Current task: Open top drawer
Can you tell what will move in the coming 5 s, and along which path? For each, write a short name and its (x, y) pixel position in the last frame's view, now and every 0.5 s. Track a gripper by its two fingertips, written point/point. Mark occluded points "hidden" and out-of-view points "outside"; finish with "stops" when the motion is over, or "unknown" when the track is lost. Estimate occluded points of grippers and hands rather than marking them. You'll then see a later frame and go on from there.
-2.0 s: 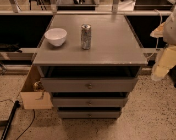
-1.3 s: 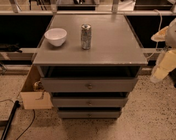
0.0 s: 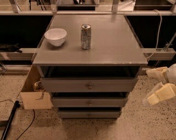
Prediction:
robot gripper: (146, 72)/(144, 104) (148, 76)/(141, 105) (145, 82)/(134, 107) (140, 83)/(129, 108) (136, 83)/(124, 109) (131, 84)/(119, 109) (125, 84)/(113, 109) (121, 83)/(108, 108) (117, 81)/(104, 105) (114, 76)/(101, 100) (115, 73)/(101, 97)

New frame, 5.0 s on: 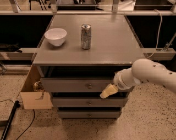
robot gripper: (115, 73)/(101, 97) (115, 75)/(101, 99) (112, 74)/(99, 98) (110, 73)/(97, 97) (110, 73)/(98, 98) (110, 73)/(100, 98) (111, 72)/(101, 98) (108, 69)/(98, 94) (106, 73)/(99, 91) (104, 77)/(100, 87) (104, 78)/(100, 88)

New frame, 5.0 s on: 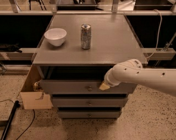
robot gripper: (104, 78)/(100, 88) (104, 78)/(100, 88) (105, 78)/(100, 88) (105, 80)/(101, 91) (105, 80)/(101, 92) (105, 80)/(101, 92) (105, 80)/(101, 92) (108, 78)/(102, 95) (111, 75)/(103, 98) (114, 75)/(104, 99) (114, 77)/(106, 95)

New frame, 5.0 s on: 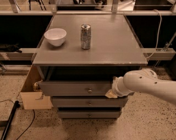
gray top drawer: (89, 82) (89, 82) (89, 82) (89, 83) (89, 83) (89, 84) (90, 84) (90, 85) stops
robot gripper: (114, 77)/(106, 95) (113, 79)/(108, 91) (113, 79)/(109, 89) (113, 79)/(109, 89) (113, 80)/(109, 90) (113, 81)/(109, 91) (112, 81)/(109, 91) (112, 83)/(109, 92) (112, 84)/(109, 93) stops

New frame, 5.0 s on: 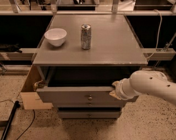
robot gripper: (112, 84)/(110, 94) (112, 85)/(110, 94) (113, 85)/(110, 95) (113, 85)/(110, 95) (114, 84)/(109, 103) (116, 81)/(108, 110) (116, 77)/(108, 108) (116, 69)/(110, 96) (113, 74)/(110, 86) (111, 78)/(110, 81) (110, 78)/(109, 82)

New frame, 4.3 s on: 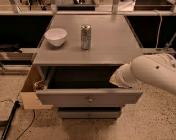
gray top drawer: (90, 87) (90, 87) (90, 87) (90, 87) (90, 87) (90, 88) (90, 89) (90, 89) (90, 94) stops
robot gripper: (111, 78)/(110, 81) (110, 78)/(109, 82) (110, 79)/(109, 82) (110, 80)/(109, 84) (110, 83)/(109, 86) (110, 84)/(109, 87) (110, 83)/(108, 88) (110, 81)/(108, 88) (115, 73)/(108, 98) (113, 75)/(107, 96) (112, 82)/(109, 93)

